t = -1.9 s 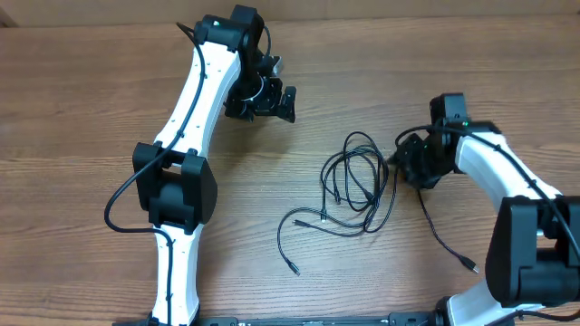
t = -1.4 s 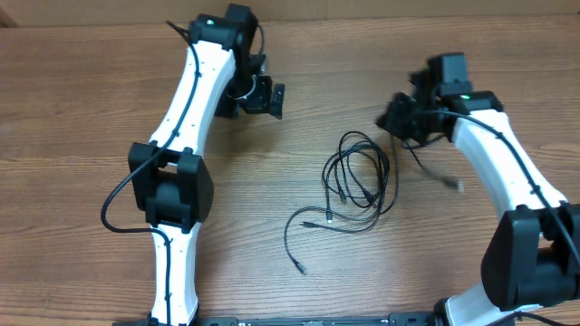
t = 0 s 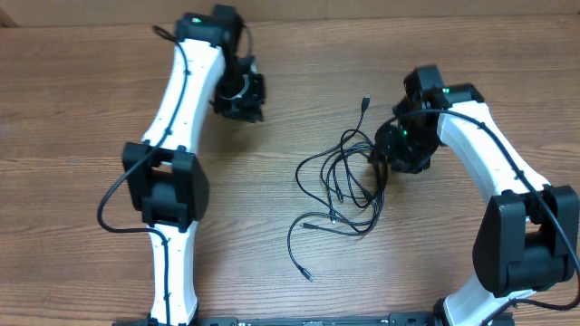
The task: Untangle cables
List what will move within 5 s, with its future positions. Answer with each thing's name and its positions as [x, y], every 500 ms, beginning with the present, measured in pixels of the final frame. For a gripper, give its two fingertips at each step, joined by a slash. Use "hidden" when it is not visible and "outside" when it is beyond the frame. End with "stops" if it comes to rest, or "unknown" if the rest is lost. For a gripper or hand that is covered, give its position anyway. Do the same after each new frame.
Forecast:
black cable with black USB plug: [351, 169] [351, 169] [343, 174] [329, 168] stops
black cable with silver plug: [338, 203] [338, 203] [327, 209] [312, 206] stops
plain black cable: [348, 187] [348, 187] [339, 193] [322, 189] stops
robot's left gripper: [257, 121]/[262, 120] [328, 129]/[331, 129] [324, 154]/[327, 155] [270, 125]/[270, 125] [314, 124]/[319, 124] [342, 142]/[348, 143] [349, 151]/[363, 150] [351, 151]/[363, 149] [352, 151]/[365, 149] [358, 153]/[358, 153] [353, 152]/[360, 151]
robot's right gripper: [370, 160]/[389, 167] [385, 179]/[395, 183] [374, 195]/[374, 195] [356, 177]/[356, 177] [368, 164]/[377, 168] [374, 169]/[377, 171] [370, 171]/[373, 173] stops

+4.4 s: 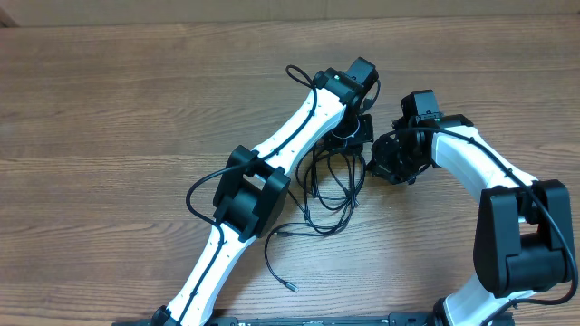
black cable with black USB plug: [329, 168] [329, 168] [329, 168] [329, 168] [329, 168] [329, 168] [329, 168] [334, 166] [340, 164] [334, 161] [320, 155]
black cable with silver plug: [312, 206] [312, 206] [312, 206] [312, 206] [312, 206] [312, 206] [312, 206] [320, 203] [334, 199] [338, 192] [326, 184]
plain black cable: [322, 189] [322, 189] [322, 189] [322, 189] [322, 189] [322, 189] [322, 189] [330, 186] [340, 180] [336, 174] [318, 167]
robot's left gripper: [358, 153]/[359, 153] [353, 152]/[361, 151] [359, 150]/[364, 149] [357, 155]/[360, 155] [355, 157]/[359, 157] [347, 153]/[351, 153] [349, 154]/[354, 154] [352, 159]/[357, 159] [327, 163]/[329, 162] [281, 152]/[281, 152] [272, 106]/[275, 106]
robot's right gripper: [369, 170]/[372, 172] [368, 168]/[373, 171] [370, 171]/[374, 174] [371, 172]/[376, 175] [371, 170]/[376, 173] [363, 168]/[368, 170] [366, 169]/[371, 171] [376, 175]/[381, 177] [401, 171]/[411, 174] [404, 165]/[415, 170] [377, 148]/[387, 152]

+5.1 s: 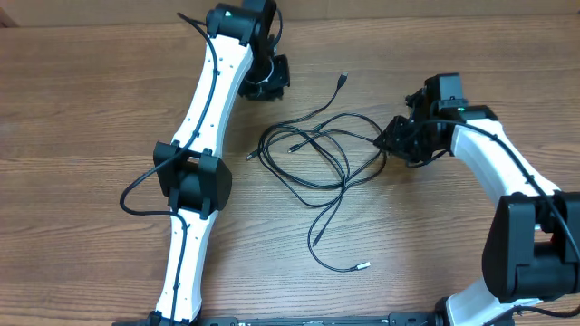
black cable with black USB plug: [317, 154] [317, 154] [317, 154] [317, 154] [317, 154] [317, 154] [317, 154] [317, 154] [317, 153] [315, 137] [314, 82]
black cable with silver plug: [324, 182] [324, 182] [324, 182] [324, 182] [324, 182] [324, 182] [324, 182] [324, 182] [323, 182] [320, 177] [314, 163]
plain black cable: [314, 166] [314, 166] [314, 166] [314, 166] [314, 166] [314, 166] [314, 166] [314, 166] [314, 165] [312, 161] [302, 147]
robot's left gripper: [277, 100]/[283, 98] [321, 109]/[324, 108] [349, 138]/[370, 144] [346, 160]/[365, 167] [284, 141]/[305, 140] [265, 159]/[283, 155] [261, 173]/[279, 168] [264, 173]/[273, 169] [266, 174]/[267, 174] [268, 122]/[268, 122] outside
robot's right gripper: [377, 144]/[388, 149] [428, 136]/[451, 160] [462, 139]/[487, 172] stops

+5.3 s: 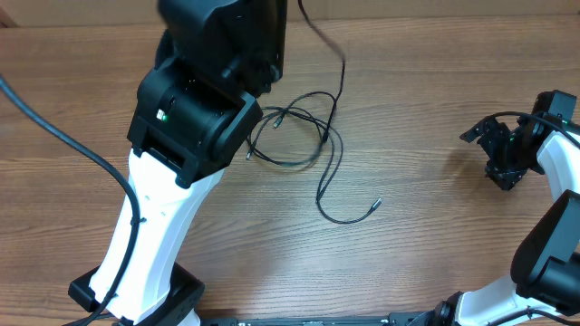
black cable with black USB plug: [313, 50] hidden [134, 96] [88, 99] [83, 117] [104, 143] [126, 170] [130, 176] stops
robot's left gripper: outside outside outside outside [26, 96]/[26, 96] [93, 134]/[93, 133] [98, 135]/[120, 121] [118, 140]/[152, 122] [138, 158]/[161, 147] [139, 147]/[158, 138] [141, 162]/[163, 153]

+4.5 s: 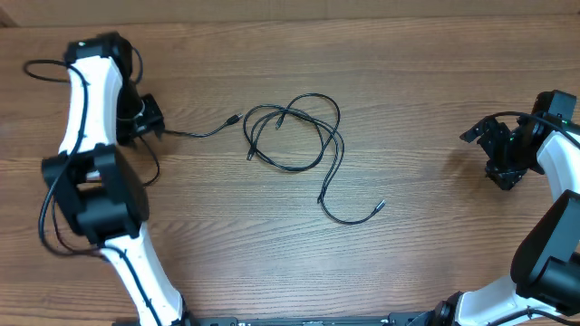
black cable with black USB plug: [130, 176] [130, 176] [130, 176] [130, 176] hidden [131, 162] [125, 171] [121, 177] stops
robot's left gripper: [139, 147]/[158, 138] [141, 162]/[163, 153] [153, 168]/[165, 163] [155, 150]/[155, 150] outside [107, 77]/[107, 77] [102, 123]/[108, 122] [106, 127]/[133, 115] [213, 104]/[213, 104] [278, 110]/[285, 109] [263, 125]/[263, 125]

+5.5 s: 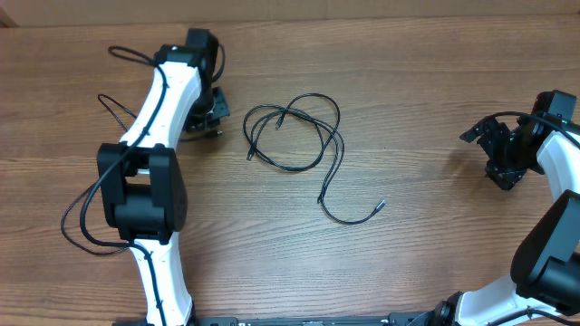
black cable with black USB plug: [121, 177] [121, 177] [116, 179] [110, 180] [105, 182] [102, 185] [100, 187] stops
black cable with silver plug: [309, 156] [309, 156] [309, 156] [309, 156] [309, 156] [309, 156] [309, 156] [309, 156] [309, 156] [314, 161] [326, 177]
plain black cable: [297, 141] [297, 141] [297, 141] [297, 141] [297, 141] [297, 141] [297, 141] [297, 141] [298, 141] [301, 145] [309, 159]
robot's left gripper: [205, 129]/[208, 128] [176, 145]/[181, 143] [139, 154]/[142, 152] [130, 153]/[130, 153] [164, 113]/[164, 113] [174, 139]/[174, 138] [142, 157]/[142, 157] [173, 113]/[173, 113] [230, 129]/[233, 128] [259, 150]/[259, 149] [282, 152]/[283, 152]

